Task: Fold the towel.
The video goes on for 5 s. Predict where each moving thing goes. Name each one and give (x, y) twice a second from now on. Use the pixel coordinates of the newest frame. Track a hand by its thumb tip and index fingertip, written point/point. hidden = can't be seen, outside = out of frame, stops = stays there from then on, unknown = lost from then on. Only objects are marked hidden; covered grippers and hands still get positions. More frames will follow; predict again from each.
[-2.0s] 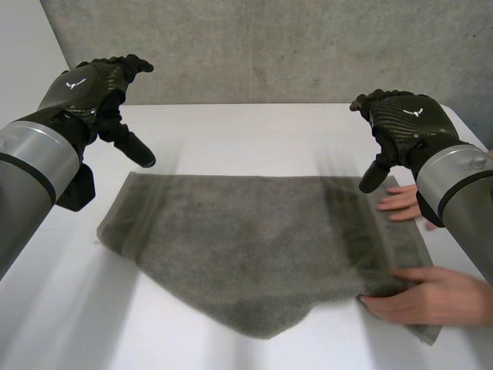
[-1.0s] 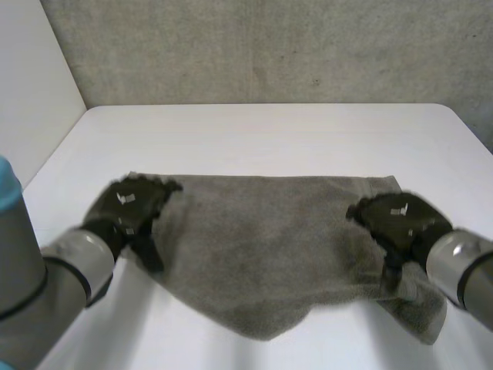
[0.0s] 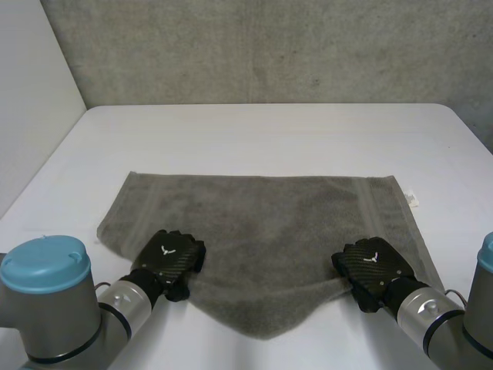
gray towel: (270, 244) (266, 164) (254, 148) (254, 221) (255, 223) (256, 224) (256, 223) (253, 220) (243, 229) stops
left robot hand: (183, 295)/(197, 268) (179, 145)/(190, 123) (158, 160)/(169, 143) (160, 212)/(173, 193) (159, 228)/(174, 166) (157, 270)/(169, 195) (175, 281)/(182, 235) (160, 271)/(164, 248) (129, 251)/(137, 234) (121, 301)/(141, 265) (126, 329)/(147, 277)
right robot hand: (363, 305)/(341, 273) (360, 148)/(338, 123) (354, 187)/(325, 154) (343, 233)/(316, 200) (360, 250)/(330, 204) (368, 288)/(338, 241) (363, 315)/(328, 269) (377, 297)/(346, 253) (379, 280)/(354, 236) (375, 283)/(349, 238) (374, 286)/(347, 242)

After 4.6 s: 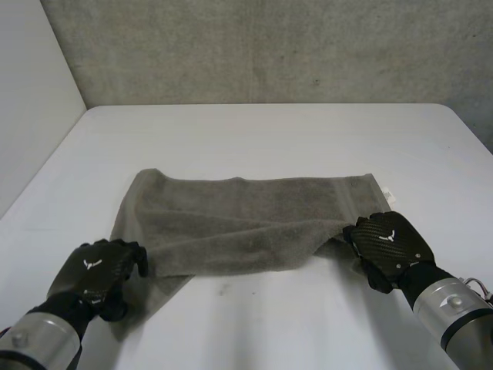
gray towel: (241, 231) (241, 231) (241, 231) (241, 231) (241, 231) (241, 231) (255, 221) (278, 203) (298, 193) (289, 183) (228, 85)
left robot hand: (121, 314)/(143, 274) (127, 332)/(148, 278) (132, 337)/(151, 283) (136, 319)/(149, 282) (132, 313)/(150, 278) (127, 315)/(147, 280) (112, 281)/(132, 251) (92, 223)/(109, 199) (85, 170)/(98, 153) (118, 134)/(123, 116) (97, 81)/(96, 59)
right robot hand: (374, 284)/(348, 239) (373, 287)/(347, 242) (373, 290)/(346, 246) (371, 293)/(345, 249) (371, 294)/(344, 250) (371, 296)/(345, 252) (392, 260)/(370, 221) (426, 200)/(412, 167) (448, 149)/(439, 124) (426, 128)/(407, 117) (402, 100)/(378, 80)

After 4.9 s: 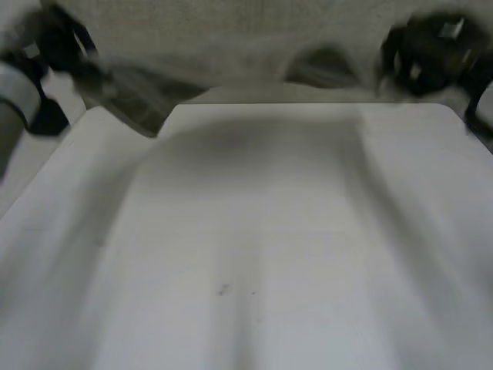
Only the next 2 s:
gray towel: (227, 77) (233, 117) (239, 158) (242, 180) (241, 177)
left robot hand: (96, 77)/(94, 54) (102, 97)/(105, 77) (108, 116)/(115, 100) (110, 122)/(120, 107) (106, 114)/(118, 99)
right robot hand: (408, 87)/(385, 71) (377, 153)/(351, 117) (345, 219)/(317, 163) (303, 262)/(278, 195) (269, 266)/(251, 201)

